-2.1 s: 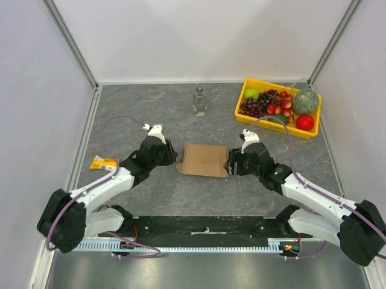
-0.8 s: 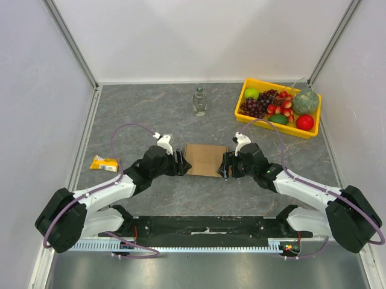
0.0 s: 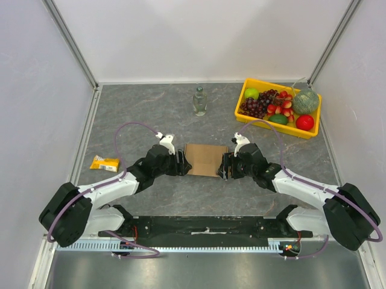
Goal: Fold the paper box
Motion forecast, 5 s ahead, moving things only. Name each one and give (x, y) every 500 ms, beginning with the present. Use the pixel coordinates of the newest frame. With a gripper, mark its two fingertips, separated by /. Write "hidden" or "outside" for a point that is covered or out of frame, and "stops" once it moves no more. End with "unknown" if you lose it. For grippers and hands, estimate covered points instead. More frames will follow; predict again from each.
robot's right gripper: (217, 172)/(229, 170) (216, 172)/(227, 170) (216, 172)/(226, 171) (216, 173)/(226, 171) (217, 173)/(226, 172) (217, 173)/(227, 172) (220, 173)/(228, 172) (221, 164)/(233, 161) (215, 150)/(218, 149) (209, 147)/(210, 146) (207, 146)/(208, 145)

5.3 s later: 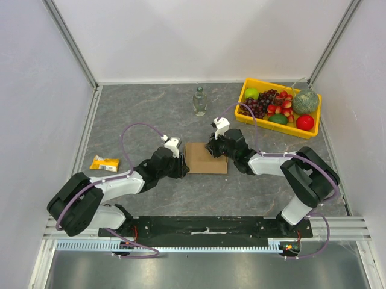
robot's left gripper: (183, 168)/(188, 169) (179, 165)/(185, 166) (172, 159)/(177, 160) (163, 158)/(163, 158) (158, 163)/(158, 163) (158, 163)/(158, 163) (159, 163)/(159, 163) (161, 165)/(161, 165) (168, 168)/(168, 168) (181, 175)/(181, 175) (187, 179)/(187, 179)
robot's right gripper: (206, 145)/(208, 144) (206, 145)/(207, 144) (207, 141)/(208, 140) (206, 133)/(208, 132) (200, 127)/(201, 127) (190, 138)/(190, 138) (195, 136)/(196, 136) (224, 143)/(224, 143) (228, 163)/(228, 163) (220, 172)/(220, 172) (220, 176)/(220, 176)

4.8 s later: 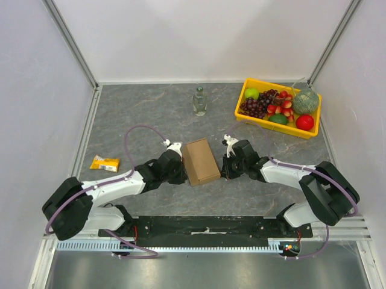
robot's left gripper: (186, 177)/(186, 177) (189, 181)/(189, 181) (194, 181)/(194, 181) (198, 188)/(198, 188) (176, 176)/(176, 176) (184, 156)/(184, 156) (185, 159)/(185, 159) (188, 156)/(188, 156) (176, 168)/(176, 168) (187, 186)/(187, 186) (197, 187)/(197, 187)
robot's right gripper: (220, 175)/(220, 175) (218, 178)/(218, 178) (216, 181)/(216, 181) (225, 180)/(225, 180) (230, 154)/(230, 154) (219, 152)/(219, 152) (214, 153)/(214, 153) (211, 157)/(211, 157) (227, 159)/(227, 159) (225, 184)/(225, 184) (220, 187)/(220, 187)

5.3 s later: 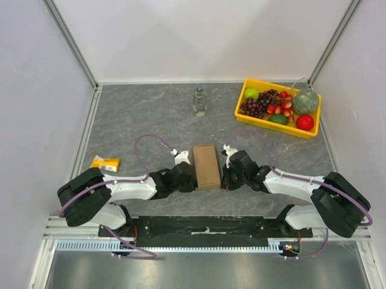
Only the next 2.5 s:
robot's left gripper: (197, 185)/(197, 185) (189, 185)/(189, 185) (192, 167)/(192, 167) (184, 166)/(187, 166) (154, 172)/(171, 167) (149, 173)/(165, 168)
robot's right gripper: (219, 187)/(219, 187) (227, 180)/(227, 180) (222, 167)/(222, 167) (229, 160)/(232, 160) (241, 159)/(259, 159) (245, 160)/(262, 162)

